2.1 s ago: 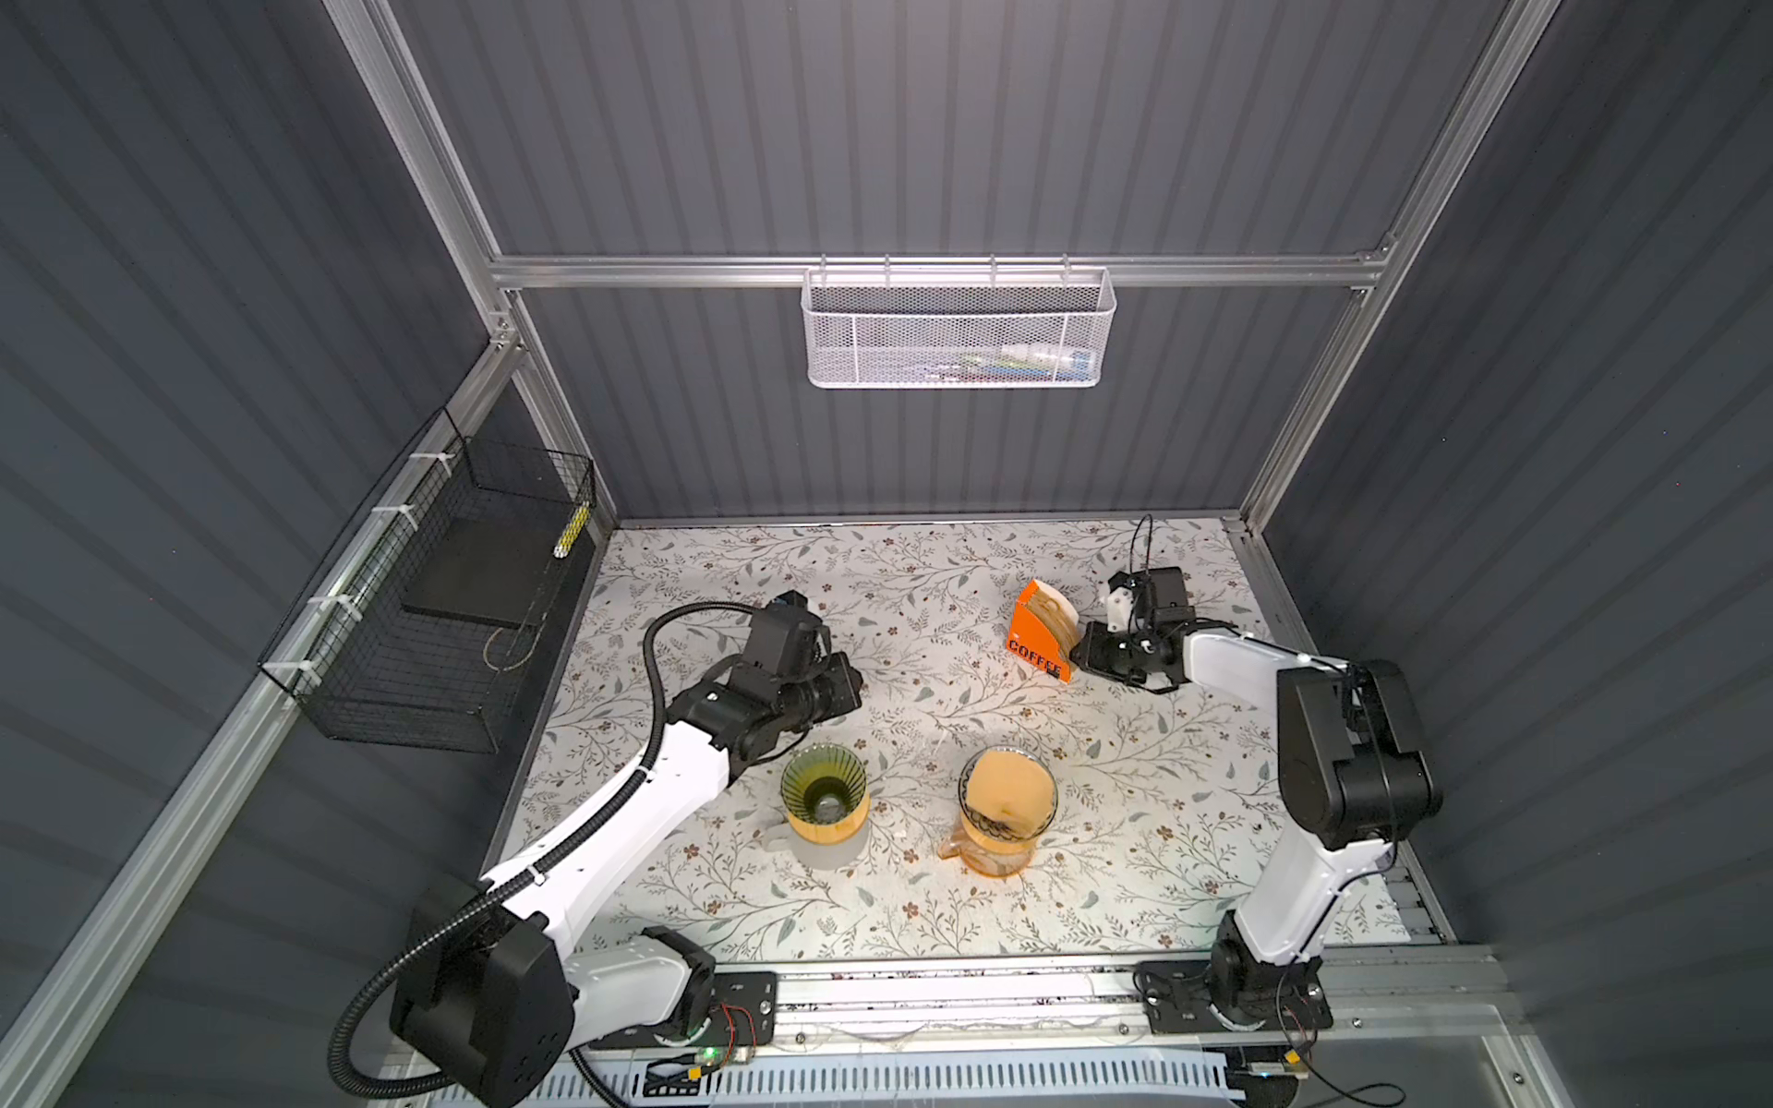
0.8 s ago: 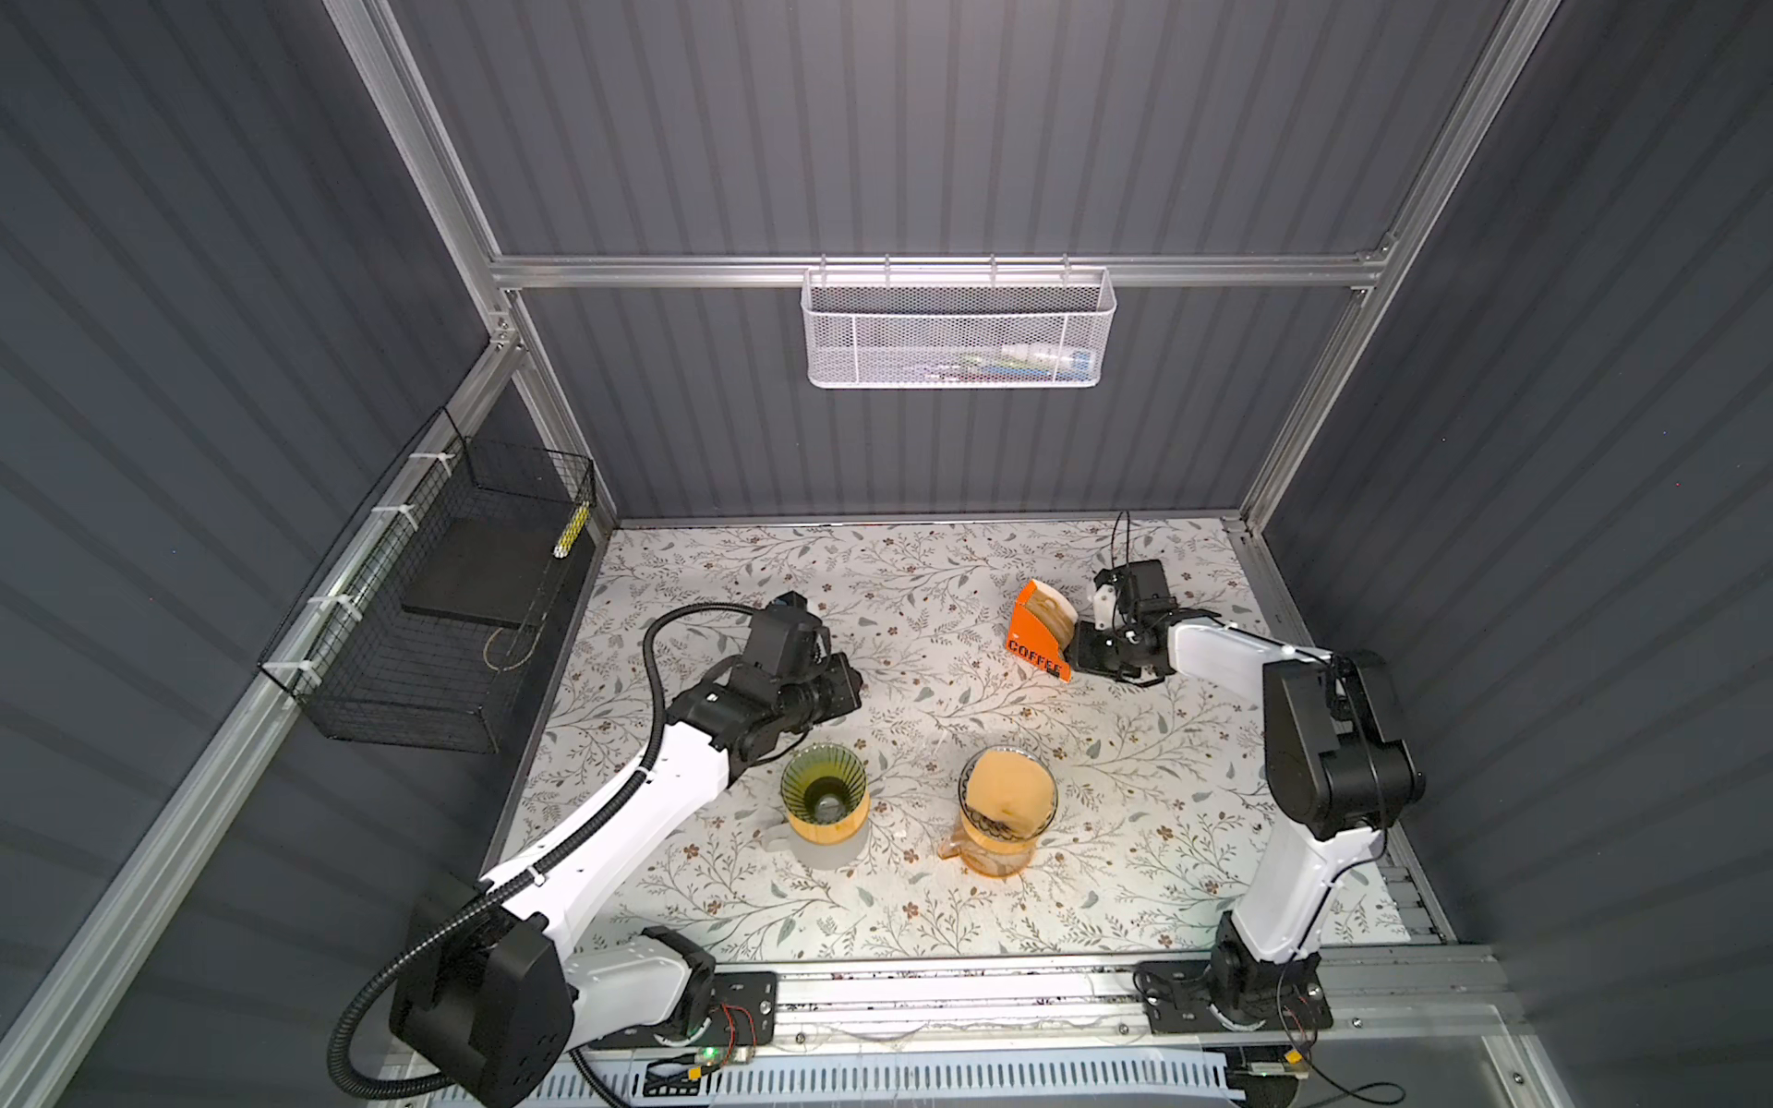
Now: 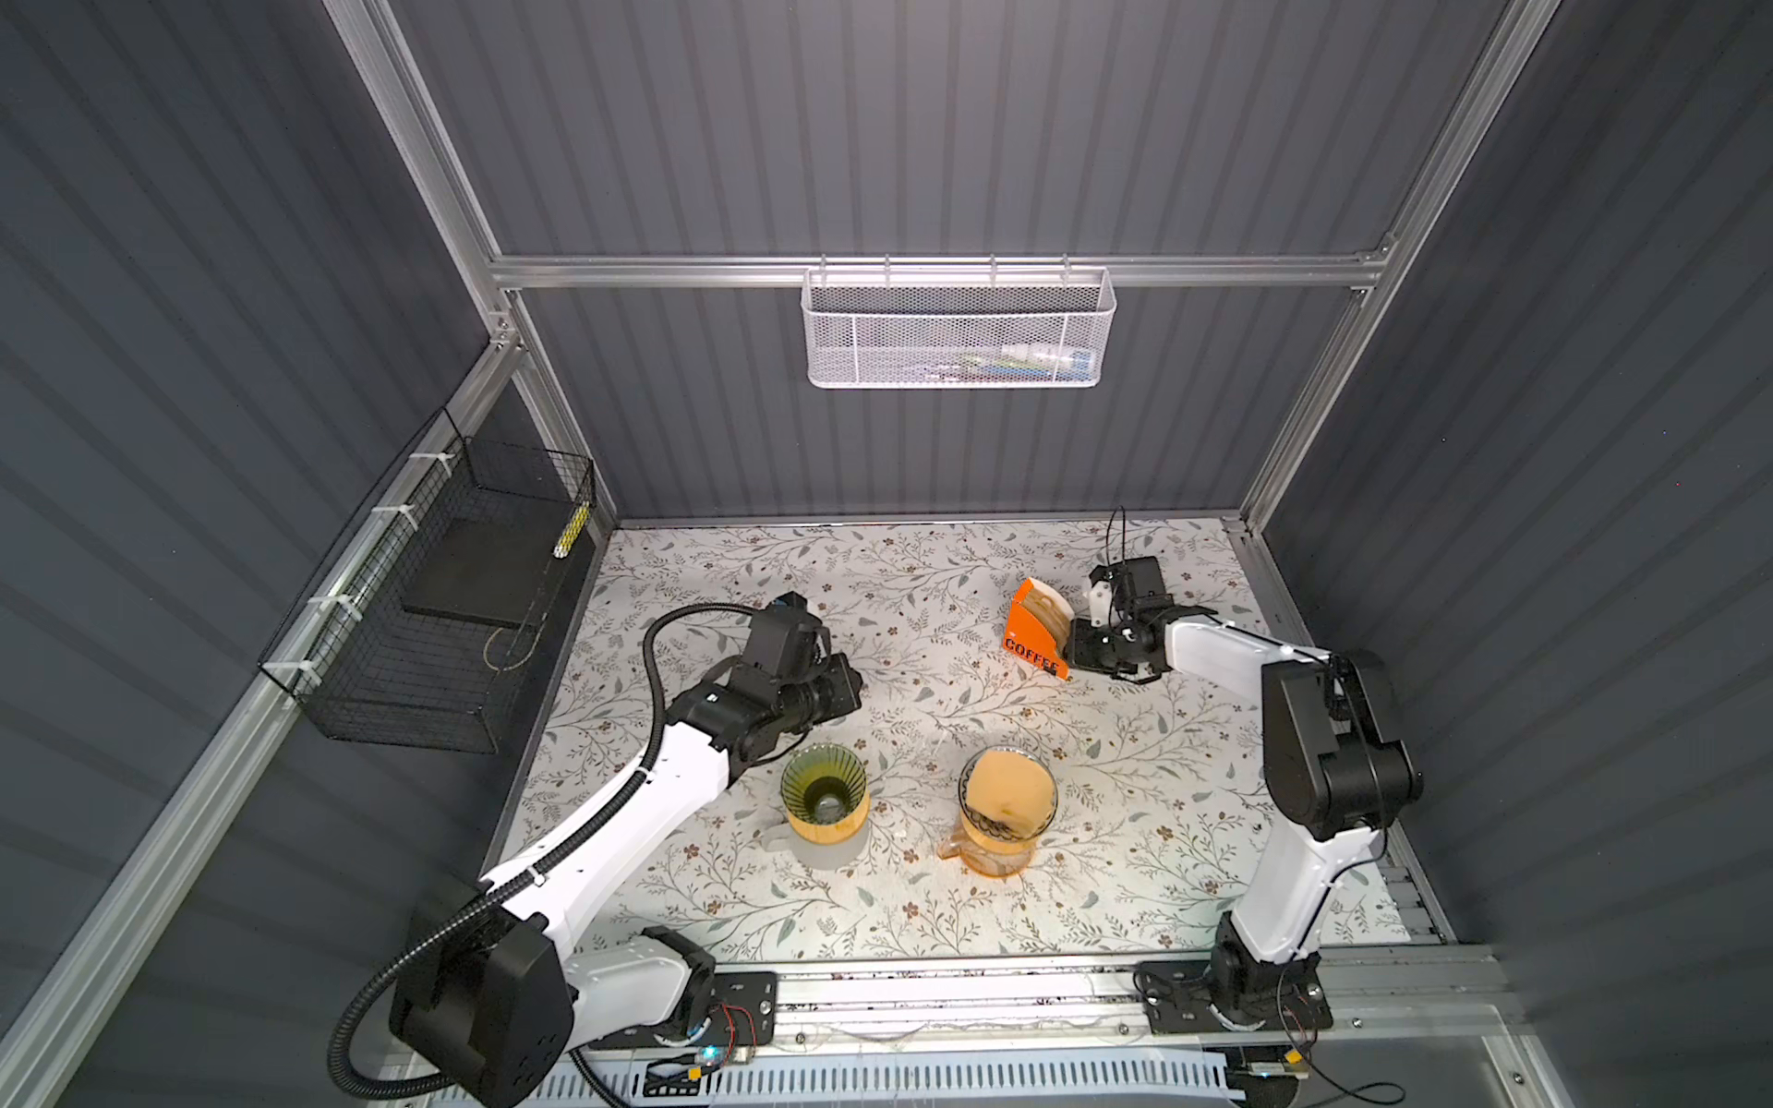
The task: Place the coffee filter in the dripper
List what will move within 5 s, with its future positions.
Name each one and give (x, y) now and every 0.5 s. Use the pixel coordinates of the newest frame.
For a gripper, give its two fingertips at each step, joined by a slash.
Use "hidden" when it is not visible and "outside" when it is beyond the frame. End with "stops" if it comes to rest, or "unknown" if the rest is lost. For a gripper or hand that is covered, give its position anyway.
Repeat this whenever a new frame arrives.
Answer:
robot's right gripper: (1062, 653)/(1070, 655) (1065, 657)/(1068, 657) (1067, 662)/(1067, 662) (1073, 669)/(1074, 669) (1078, 674)/(1079, 674) (1081, 672)/(1082, 672) (1080, 685)/(1081, 685) (1069, 664)/(1083, 665) (1063, 635)/(1077, 637) stops

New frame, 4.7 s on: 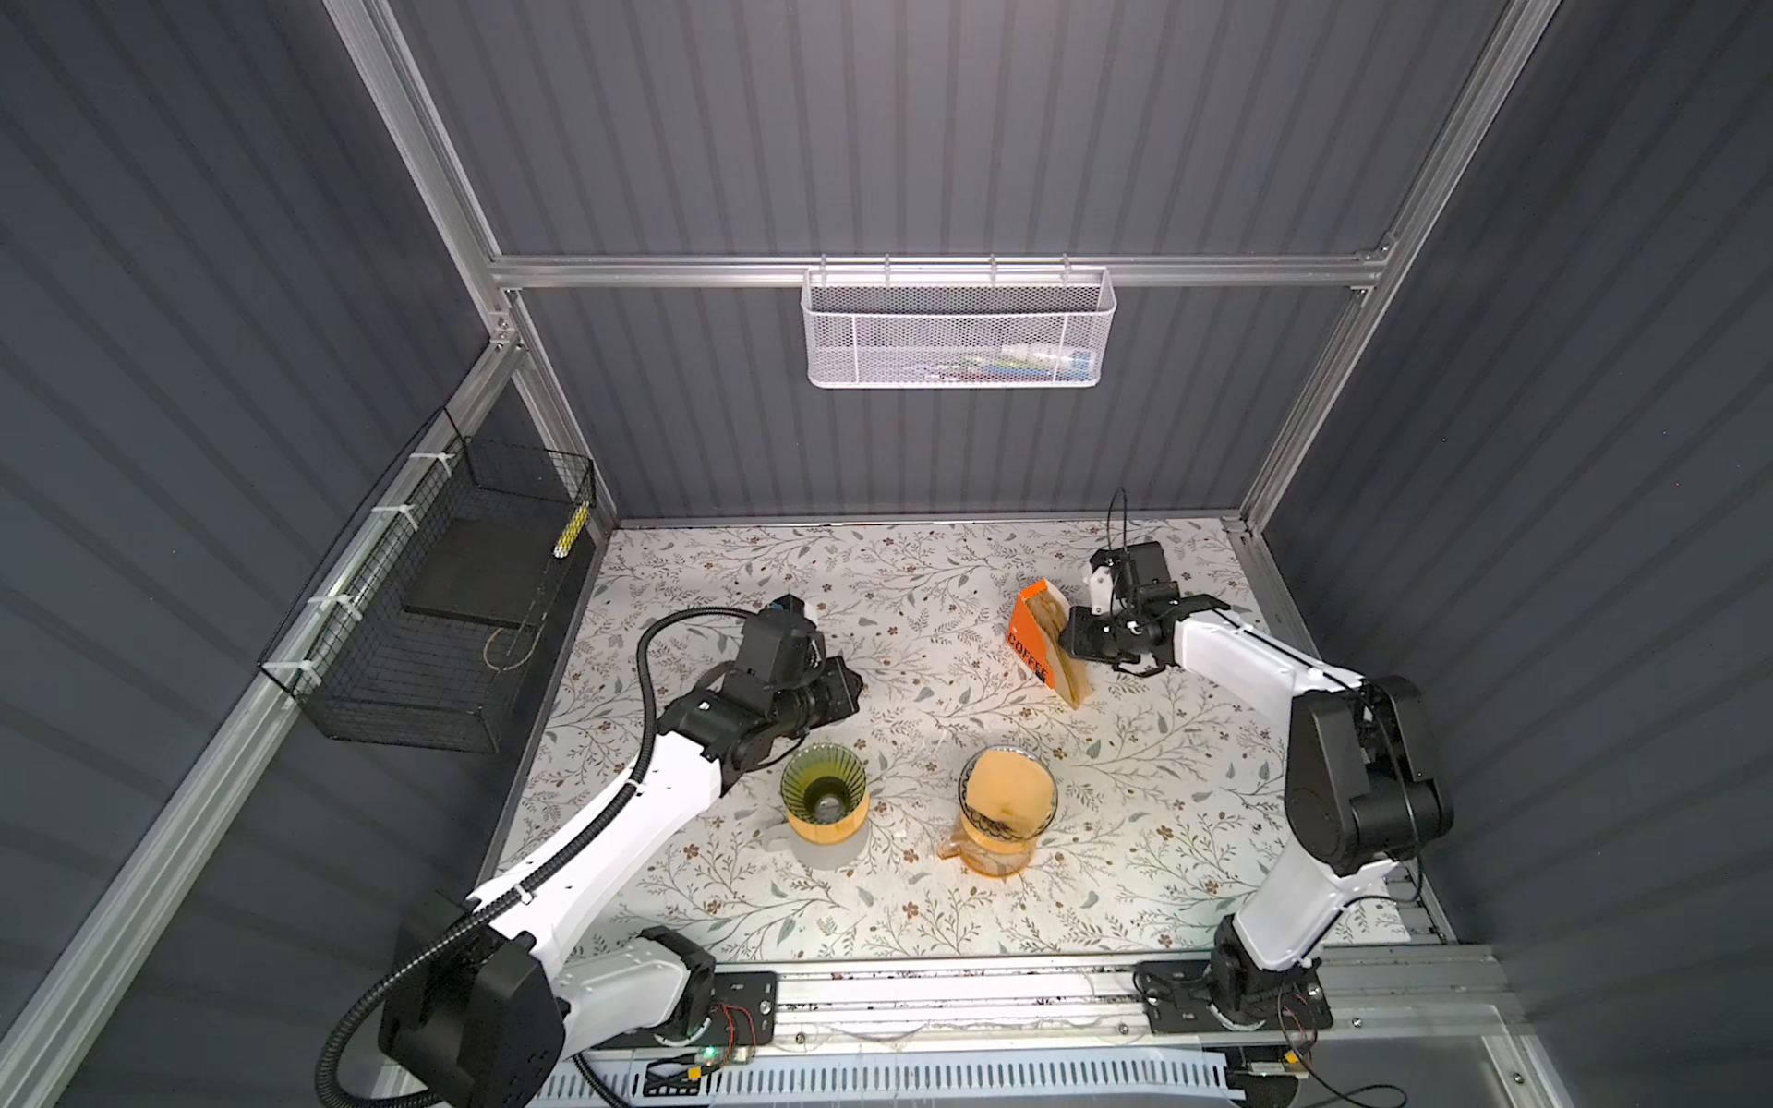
brown paper coffee filter: (1061, 654) (1061, 654) (1061, 654) (1064, 654) (1066, 654) (1069, 656) (1072, 659) (1079, 673) (1094, 676) (1103, 662) (1052, 650)
robot's left gripper: (850, 686)/(861, 682) (850, 686)/(861, 682) (850, 686)/(861, 681) (850, 686)/(861, 681) (850, 686)/(861, 682) (850, 686)/(861, 682) (850, 686)/(861, 682) (850, 686)/(861, 682) (851, 688)/(862, 684) (845, 689)/(856, 685) (817, 703)/(829, 698)
robot's right gripper: (1059, 640)/(1074, 642) (1064, 644)/(1078, 646) (1064, 652)/(1073, 653) (1072, 648)/(1074, 648) (1076, 645)/(1078, 646) (1079, 643)/(1080, 644) (1085, 652)/(1086, 653) (1094, 661)/(1095, 661) (1108, 668)/(1109, 668) (1122, 650)/(1123, 650) (1074, 630)/(1074, 630)

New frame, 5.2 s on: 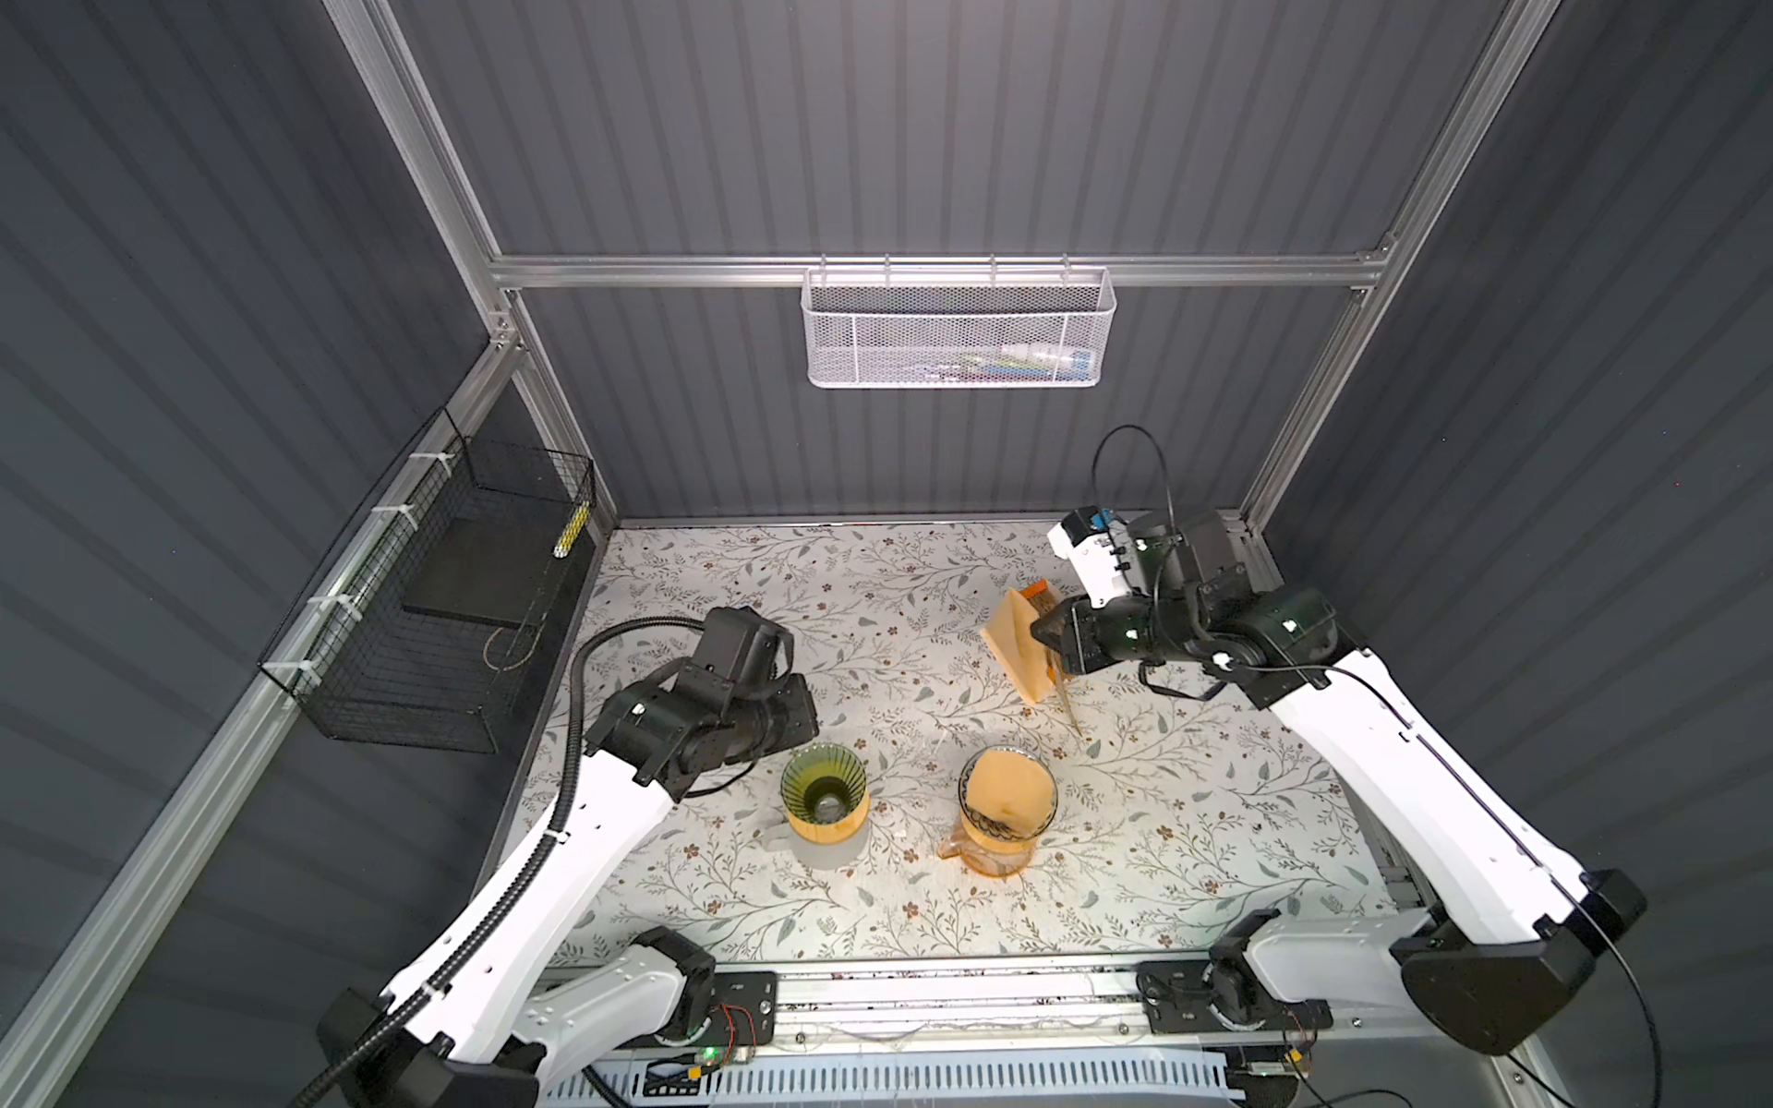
brown paper coffee filter: (1017, 648) (903, 706) (857, 749) (847, 770) (843, 765) (837, 766) stops
robot's left gripper: (799, 718)/(813, 714) (755, 756)/(769, 750) (738, 785)/(752, 778) (746, 784)/(759, 778) (765, 777)/(778, 773) (771, 777)/(784, 774) (778, 769)/(792, 767) (805, 767)/(818, 766) (819, 760)/(826, 759) (831, 744)/(837, 744) (816, 770)/(823, 769)
robot's right gripper: (1033, 631)/(1034, 631) (916, 686)/(917, 685) (855, 739)/(855, 738) (849, 749)/(849, 748) stops

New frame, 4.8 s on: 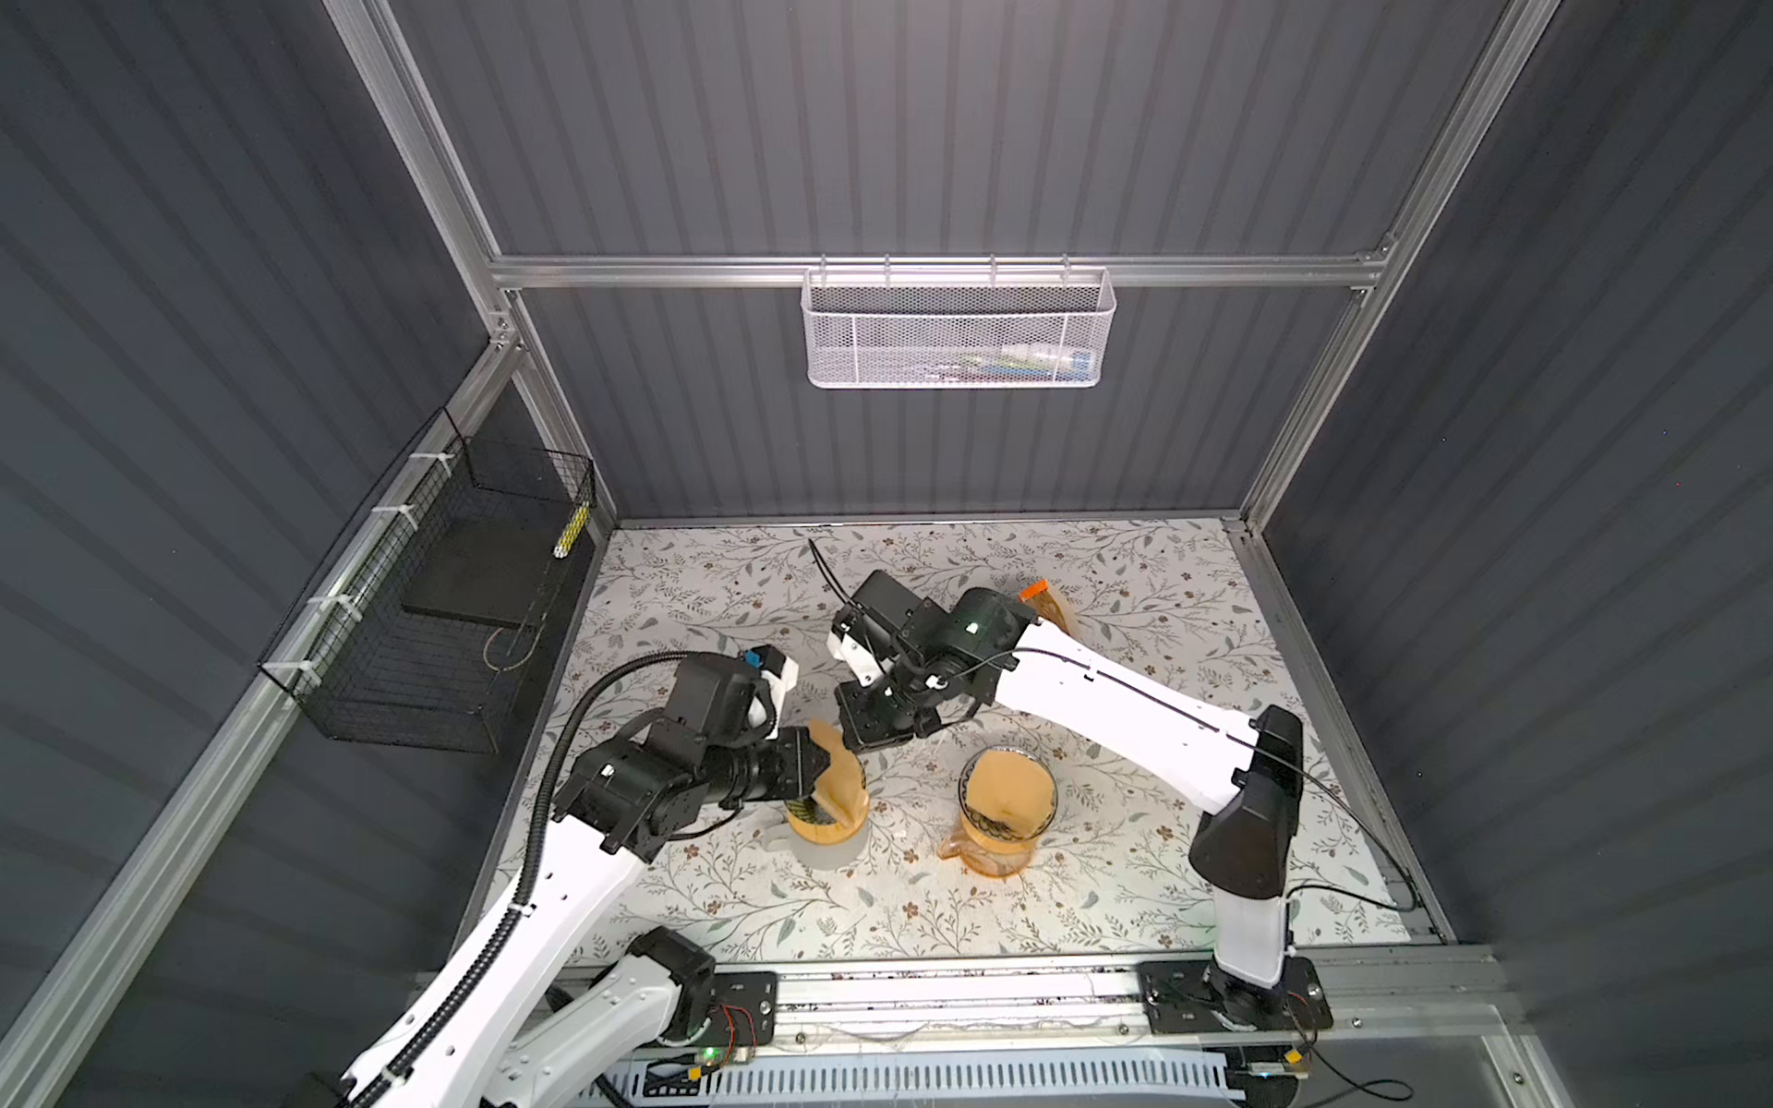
robot's left gripper: (821, 761)/(828, 760) (811, 774)/(818, 773) (802, 782)/(810, 781) (796, 789)/(802, 788) (792, 790)/(798, 789) (791, 788)/(797, 787) (792, 788)/(798, 786) (791, 784)/(797, 783) (791, 766)/(797, 765) (785, 776)/(792, 774) (785, 787)/(791, 786)
robot's right gripper: (844, 746)/(848, 745) (830, 763)/(834, 762) (831, 777)/(835, 775) (840, 781)/(844, 780) (839, 763)/(842, 762) (839, 764)/(842, 763) (841, 774)/(844, 772) (841, 775)/(844, 774) (841, 764)/(844, 763) stops

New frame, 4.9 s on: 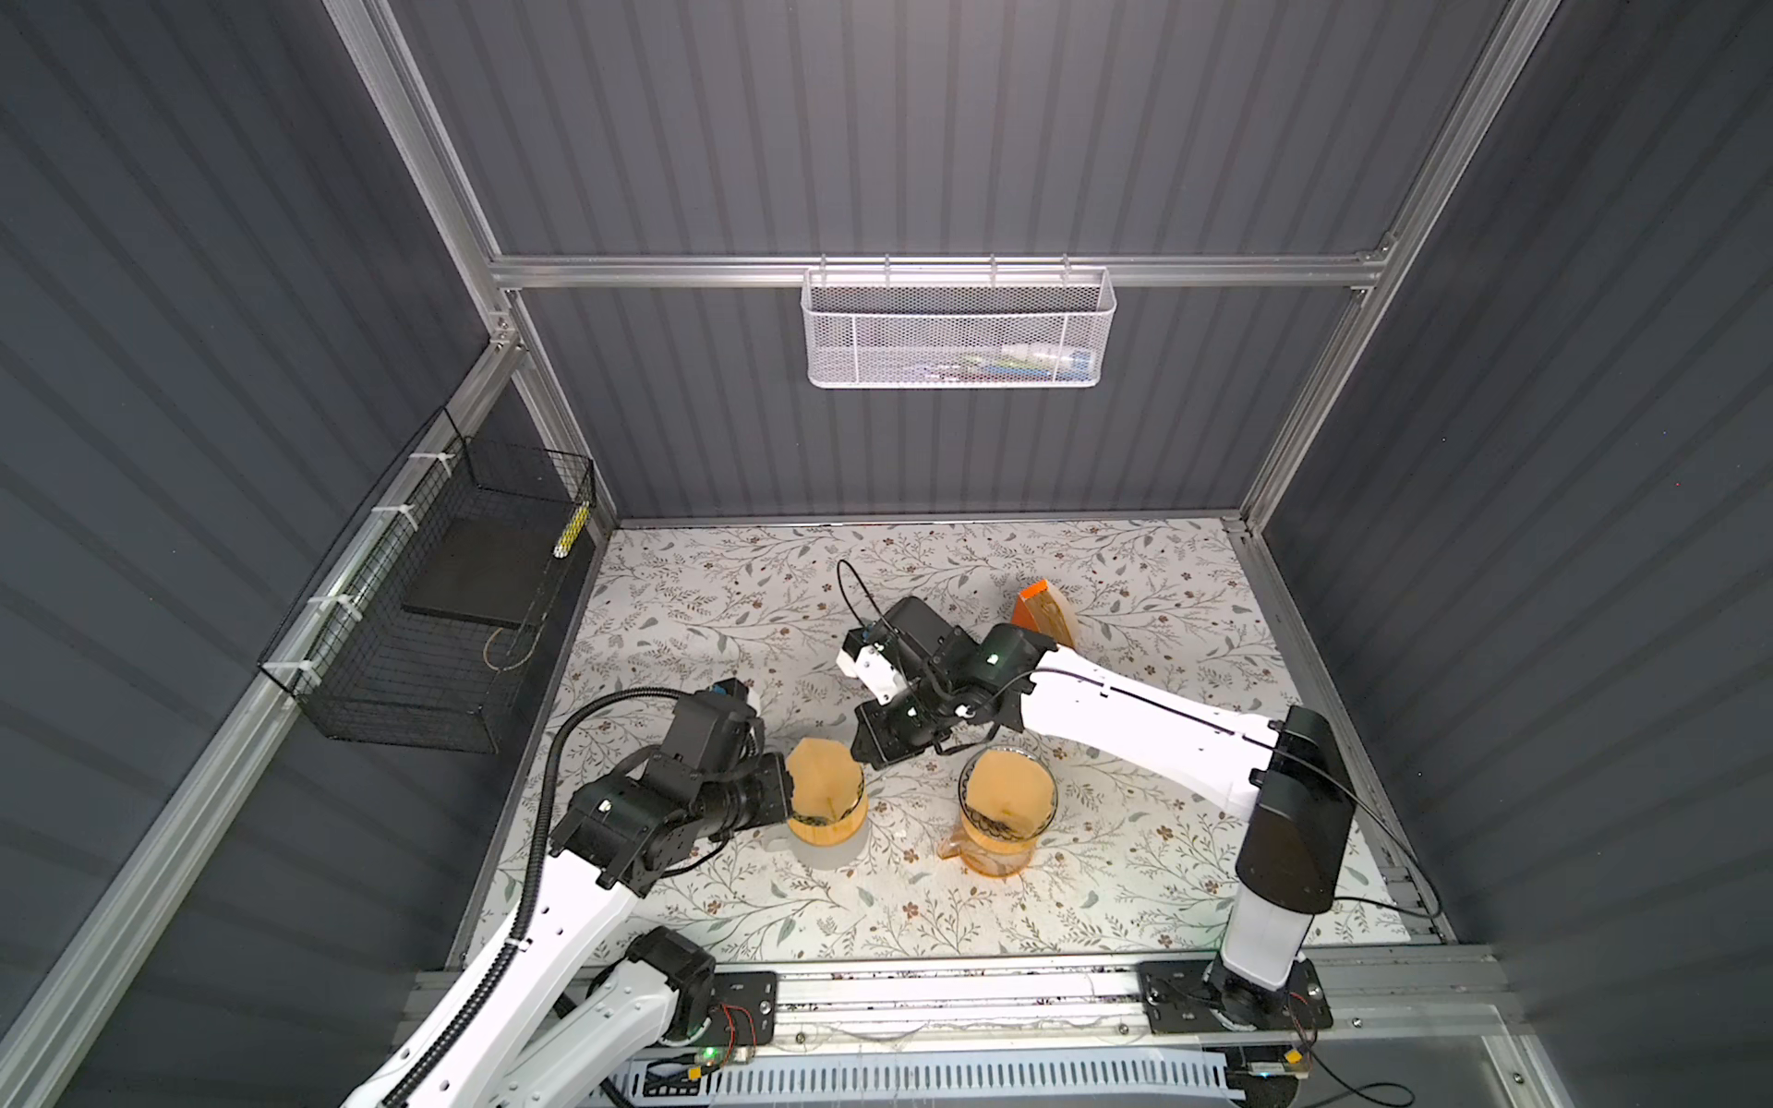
robot's left gripper: (785, 786)/(791, 784) (785, 788)/(791, 787) (786, 789)/(793, 787) (786, 784)/(792, 782) (787, 772)/(794, 770) (799, 753)/(805, 751) (811, 737)/(817, 735) (810, 747)/(816, 746) (809, 727)/(816, 725) (810, 726)/(816, 725) (804, 745)/(810, 743)
robot's right gripper: (853, 756)/(856, 755) (851, 765)/(854, 764) (853, 763)/(856, 762) (855, 761)/(858, 760) (855, 757)/(859, 755) (841, 780)/(844, 779) (827, 819)/(831, 817) stops

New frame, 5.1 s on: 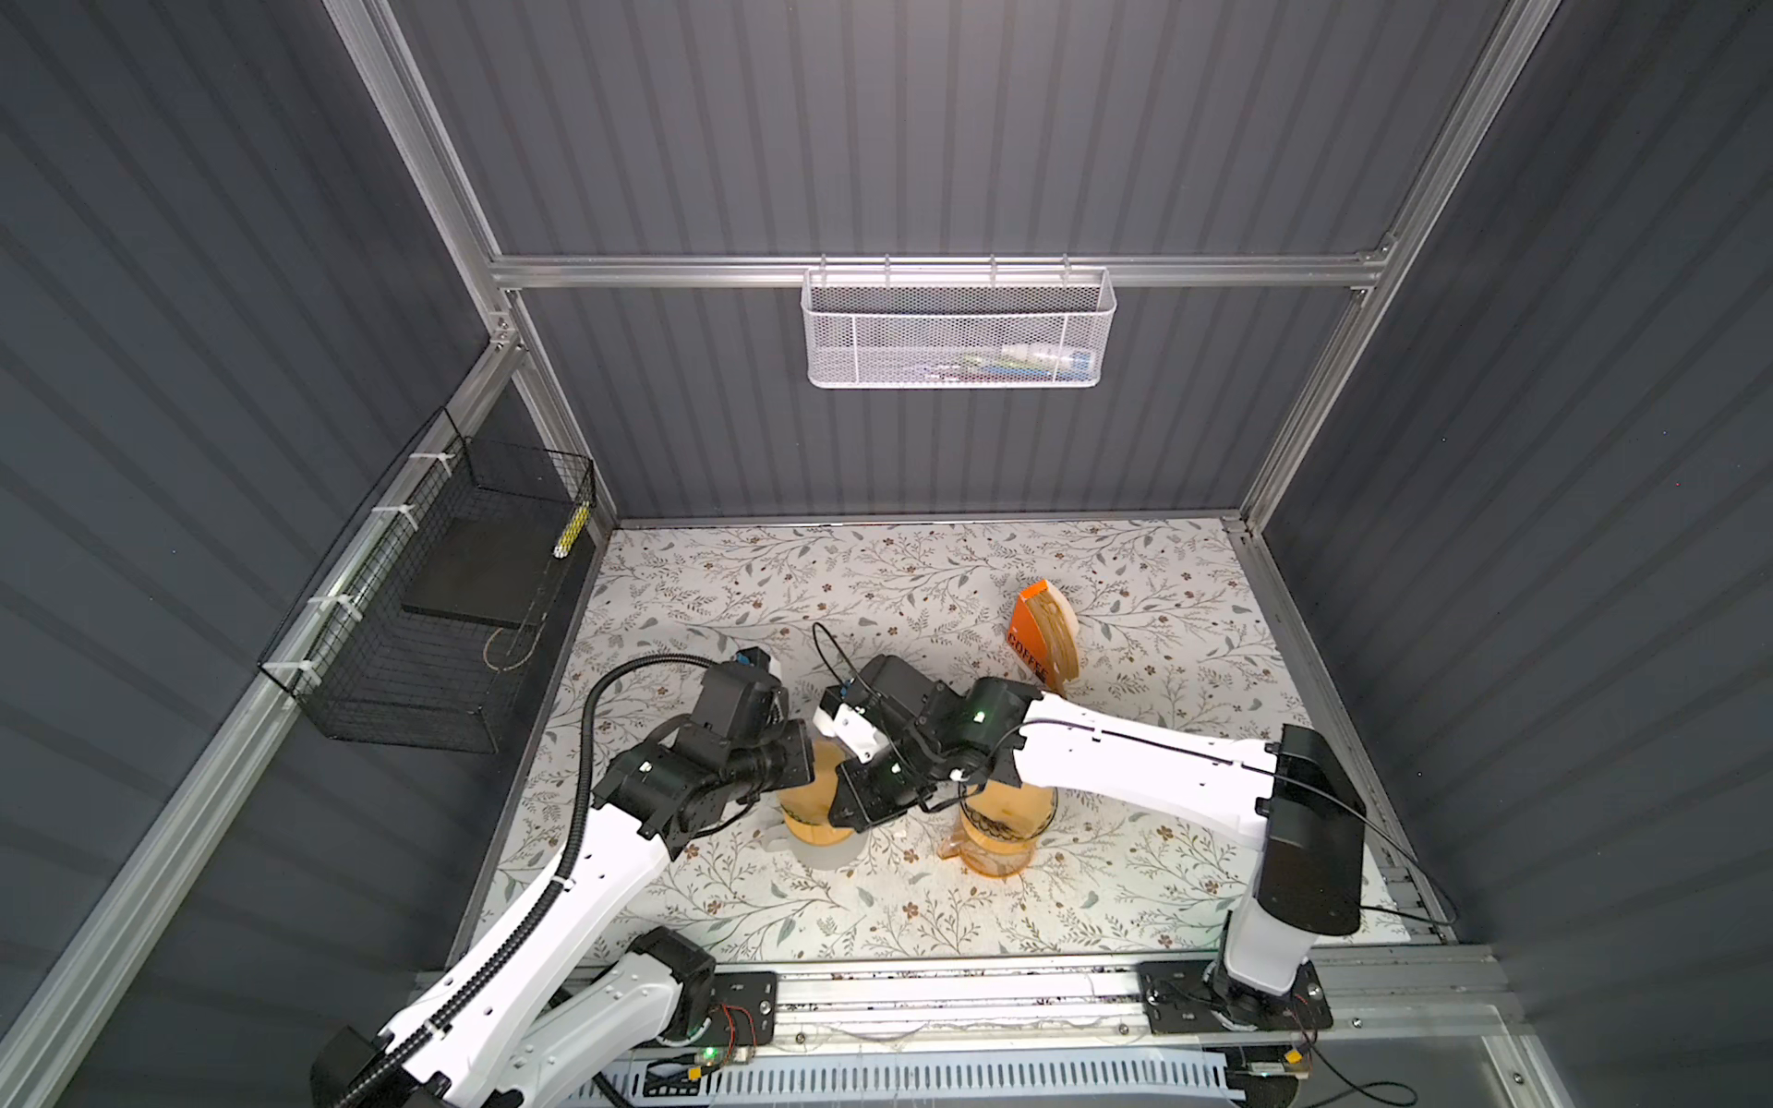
robot's left gripper: (802, 748)/(808, 746) (799, 750)/(805, 749) (800, 750)/(806, 749) (801, 734)/(807, 733) (794, 743)/(801, 742) (776, 768)/(782, 767) stops
robot's right gripper: (831, 823)/(834, 821) (831, 820)/(835, 819) (832, 818)/(835, 817) (830, 816)/(834, 814) (831, 797)/(839, 794) (839, 760)/(845, 758) stops

